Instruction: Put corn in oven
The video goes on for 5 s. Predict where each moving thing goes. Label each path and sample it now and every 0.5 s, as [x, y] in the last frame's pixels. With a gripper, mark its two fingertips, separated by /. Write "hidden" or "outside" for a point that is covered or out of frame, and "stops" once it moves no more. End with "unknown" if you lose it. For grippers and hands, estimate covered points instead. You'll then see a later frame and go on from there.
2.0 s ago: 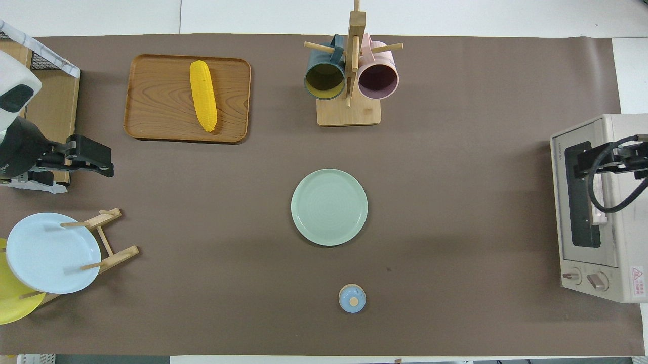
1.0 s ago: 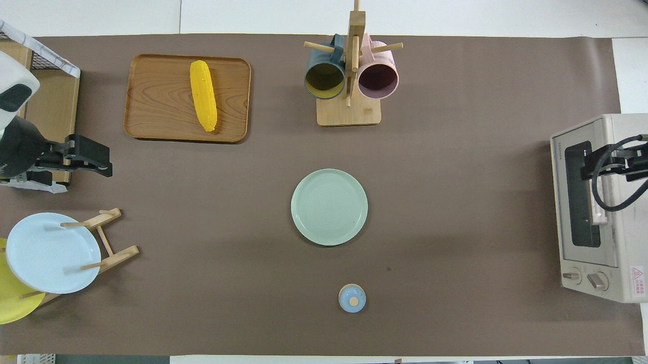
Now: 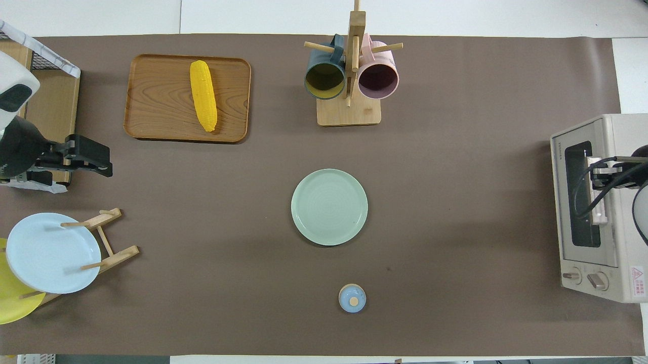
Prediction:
toaster oven door with glass window: [584, 192] [584, 192] [584, 192] [584, 192] [576, 192] [552, 193] [536, 196] [527, 198] stops
robot's right gripper: [597, 183]/[596, 183] [590, 188]/[590, 188] [596, 193]/[595, 193] [594, 196]/[593, 196] [576, 195]/[576, 195] [528, 192]/[528, 192] [496, 188]/[496, 188] [484, 189]/[484, 189] [473, 186]/[473, 186] [469, 180]/[469, 180] [479, 178]/[460, 178]

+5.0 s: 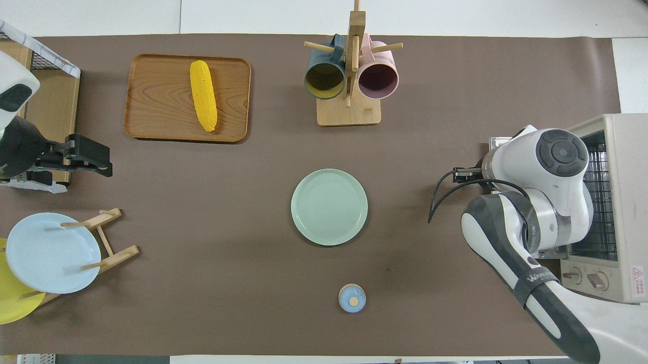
robot's left gripper: [103, 167]/[46, 177] [103, 167]/[46, 177] [103, 167]/[46, 177] [103, 167]/[46, 176] [108, 148]/[54, 157] [166, 102]/[125, 110] [211, 94]/[175, 98] [215, 90]/[179, 92] [215, 84]/[180, 86] [215, 86]/[185, 88] [208, 85]/[188, 87]

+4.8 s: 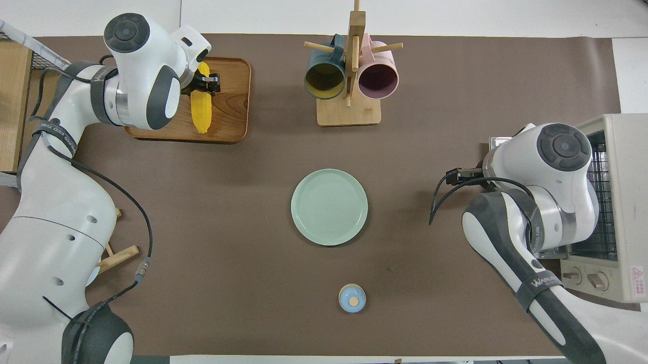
yellow corn cob: [201, 97] [199, 102] [227, 145] [295, 194] [324, 206] [326, 207] [327, 209] [327, 209] [327, 209] hidden [327, 209]
robot's left gripper: [209, 88]/[190, 89] [200, 84]/[178, 86] [227, 128]/[203, 131] [314, 180]/[292, 182] [333, 188]/[312, 189] [344, 201]/[324, 201] [341, 196]/[316, 197] [306, 181]/[266, 186] [202, 152]/[155, 164] [126, 184]/[72, 192] [129, 197]/[74, 204]
robot's right gripper: [491, 180]/[454, 180] [491, 180]/[454, 180] [491, 180]/[454, 180] [491, 180]/[454, 180] [491, 180]/[454, 180] [491, 180]/[454, 180] [496, 175]/[457, 175] [502, 177]/[462, 177] [458, 176]/[418, 180] [341, 180]/[301, 181] [302, 200]/[265, 204]

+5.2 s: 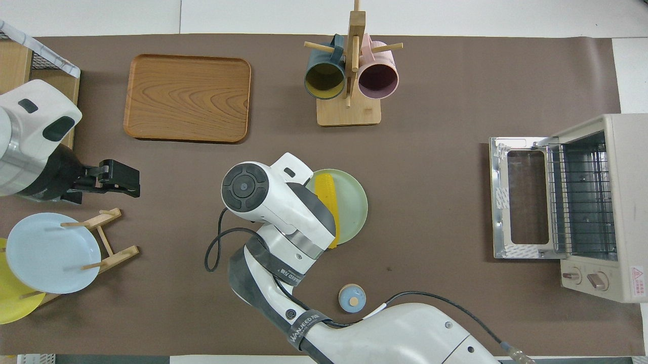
yellow corn cob: [327, 209] [327, 209] [328, 210] [360, 210] [429, 169] hidden hidden hidden hidden [585, 185] [577, 188]
light green plate: [329, 207] [329, 207] [331, 207] [351, 207] [440, 171] hidden hidden hidden [591, 188] [592, 187] [582, 189]
robot's left gripper: [132, 188]/[77, 196] [126, 181]/[70, 188] [128, 182]/[72, 188] [127, 182]/[71, 188] [124, 181]/[67, 188] [122, 180]/[66, 188] [117, 179]/[61, 187] stops
robot's right gripper: [306, 204]/[271, 208] [308, 213]/[288, 216] [305, 222]/[294, 224] [314, 215]/[313, 215] [397, 180]/[395, 180] [487, 190]/[486, 191] [521, 197]/[520, 197] [537, 202]/[536, 203] [554, 206]/[552, 207] [560, 204]/[558, 205] [564, 202]/[546, 208]

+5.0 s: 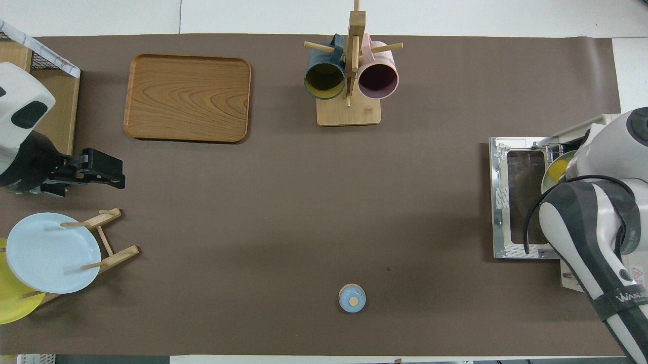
light green plate: [581, 189] hidden [581, 192] [581, 192] [582, 192] [590, 191] hidden hidden [609, 192] stops
toaster oven door with glass window: [526, 198] [526, 198] [526, 198] [526, 198] [527, 198] [532, 196] [562, 193] [581, 192] stops
robot's right gripper: [564, 200]/[545, 208] [500, 181]/[499, 182] [480, 192]/[479, 192] [482, 199]/[482, 199] [486, 200]/[485, 200] [497, 199]/[496, 199] [552, 195]/[552, 195] [595, 194]/[595, 195] [615, 198]/[604, 202] [640, 181]/[590, 196] [632, 166]/[578, 177]

